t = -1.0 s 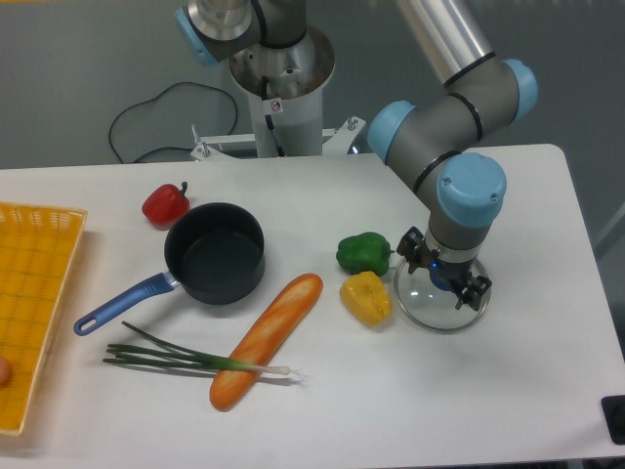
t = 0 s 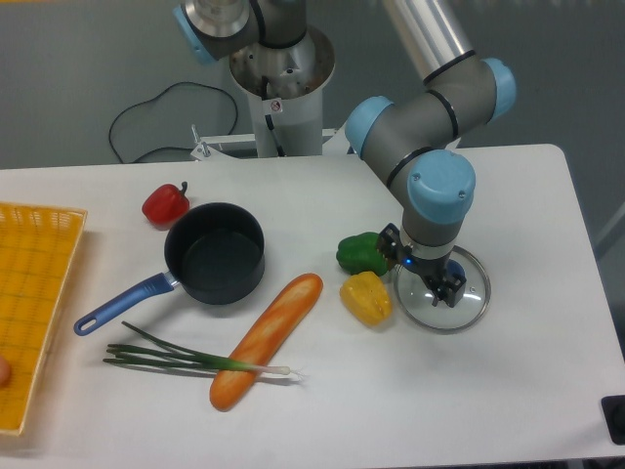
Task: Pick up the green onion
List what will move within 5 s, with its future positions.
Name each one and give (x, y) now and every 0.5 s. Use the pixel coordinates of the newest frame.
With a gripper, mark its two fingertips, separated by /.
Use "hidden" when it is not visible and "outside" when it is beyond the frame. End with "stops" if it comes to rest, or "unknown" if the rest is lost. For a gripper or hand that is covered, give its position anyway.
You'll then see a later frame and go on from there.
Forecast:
green onion: (195, 360) (195, 360) (195, 360) (195, 360) (195, 360) (195, 360) (195, 360) (195, 360) (195, 360) (195, 360) (192, 395)
gripper: (434, 300)/(392, 267) (413, 304)/(366, 279) (380, 329)/(338, 294) (343, 350)/(315, 306) (308, 384)/(287, 337) (299, 389)/(281, 341) (292, 390)/(275, 344) (288, 391)/(270, 345) (286, 387)/(272, 351) (287, 384)/(273, 354) (282, 375)/(277, 366)

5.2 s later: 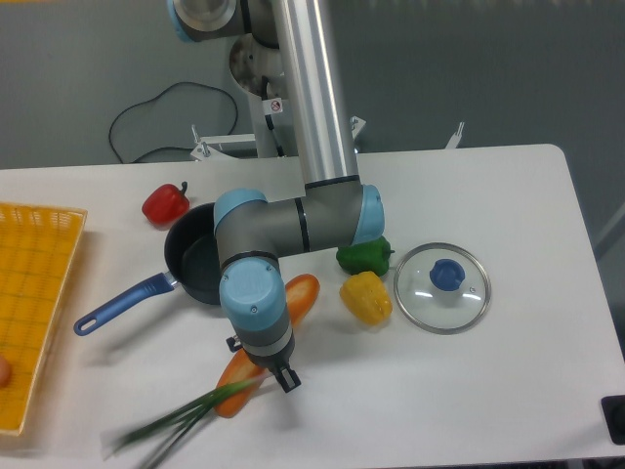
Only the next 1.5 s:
green onion: (190, 412) (188, 409) (194, 391) (198, 363)
gripper: (281, 374)/(277, 367) (285, 375)/(283, 371) (294, 344)/(291, 340) (297, 299)/(294, 295)

